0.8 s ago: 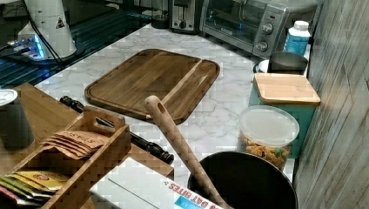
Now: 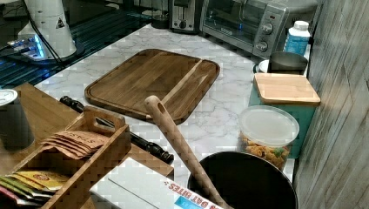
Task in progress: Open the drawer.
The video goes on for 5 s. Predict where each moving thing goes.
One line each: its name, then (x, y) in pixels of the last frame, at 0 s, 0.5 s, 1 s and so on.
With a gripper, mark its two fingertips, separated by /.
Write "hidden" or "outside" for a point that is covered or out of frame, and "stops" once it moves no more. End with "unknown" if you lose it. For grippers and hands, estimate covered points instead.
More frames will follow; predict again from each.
black robot gripper: outside outside outside (123, 51)/(164, 44) (107, 71)/(147, 65) (108, 91)/(146, 85) (121, 111)/(156, 104) (121, 117)/(159, 107) (119, 122)/(159, 111) (113, 127)/(153, 117) (107, 132)/(148, 123)

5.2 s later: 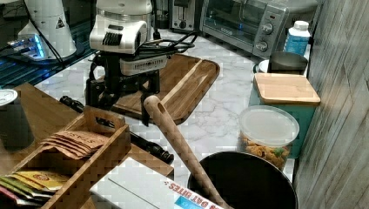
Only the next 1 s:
wooden drawer with black handle: (92, 151) (110, 137) (127, 123)
black robot gripper: (104, 135)/(146, 125) (123, 121)/(164, 114) (142, 108)/(183, 104)

